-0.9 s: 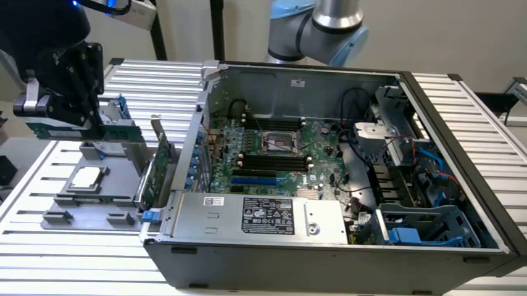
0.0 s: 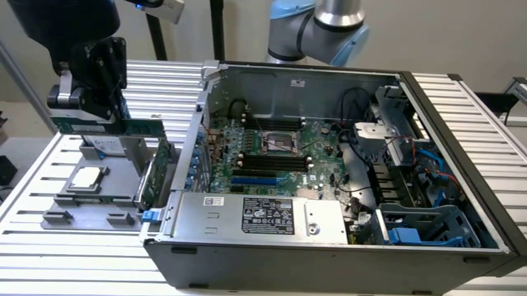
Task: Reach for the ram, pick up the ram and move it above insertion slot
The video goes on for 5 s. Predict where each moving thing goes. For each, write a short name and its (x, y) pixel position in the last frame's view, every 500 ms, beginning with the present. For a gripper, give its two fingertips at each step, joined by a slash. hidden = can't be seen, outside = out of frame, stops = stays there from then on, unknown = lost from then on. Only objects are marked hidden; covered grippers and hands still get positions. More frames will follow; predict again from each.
green RAM stick: (109, 127) (125, 123) (139, 118) (152, 113) (167, 109) (183, 107) (200, 106) (217, 105) (234, 104) (248, 102) (262, 100)
gripper: (124, 126)/(123, 128) (138, 121)/(137, 123) (151, 117)/(151, 119) (163, 113)/(163, 114) (176, 109)/(175, 110) (192, 107)/(191, 109) (208, 106)/(208, 107) (225, 105)/(225, 107) (241, 104)/(241, 106) (257, 103)/(257, 104) (271, 100)/(271, 102)

